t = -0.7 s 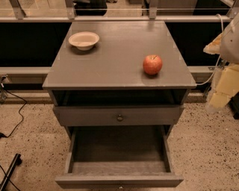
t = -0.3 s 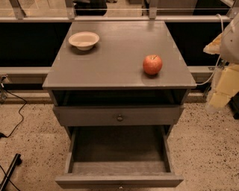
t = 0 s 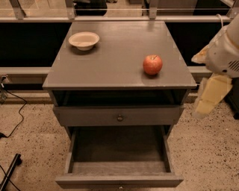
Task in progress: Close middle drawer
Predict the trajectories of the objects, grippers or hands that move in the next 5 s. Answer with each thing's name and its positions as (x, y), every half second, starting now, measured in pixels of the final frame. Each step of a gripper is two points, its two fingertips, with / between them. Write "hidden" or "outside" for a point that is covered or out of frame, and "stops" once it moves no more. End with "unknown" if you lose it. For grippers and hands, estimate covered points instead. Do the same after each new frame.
robot gripper: (192, 60)/(197, 116) (168, 87)/(170, 145) (158, 105)/(159, 162) (155, 119)/(157, 175) (152, 133)/(155, 187) (168, 152)/(170, 190) (175, 162)/(177, 190) (169, 167)/(171, 190) (162, 178)/(163, 190) (156, 188)/(156, 190) (148, 188)/(148, 190)

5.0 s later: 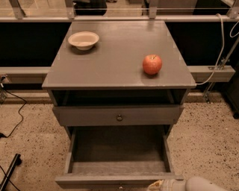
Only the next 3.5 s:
gray wooden drawer with knob: (119, 158) (119, 155) (119, 149) (119, 142) (119, 140) (119, 140) (119, 138) (119, 136)
robot gripper: (148, 188)/(148, 190) (143, 185)/(143, 188) (140, 180)/(140, 182) (138, 174)/(138, 176) (137, 165)/(137, 167) (136, 154)/(137, 156) (136, 147)/(136, 150) (136, 144)/(136, 146)

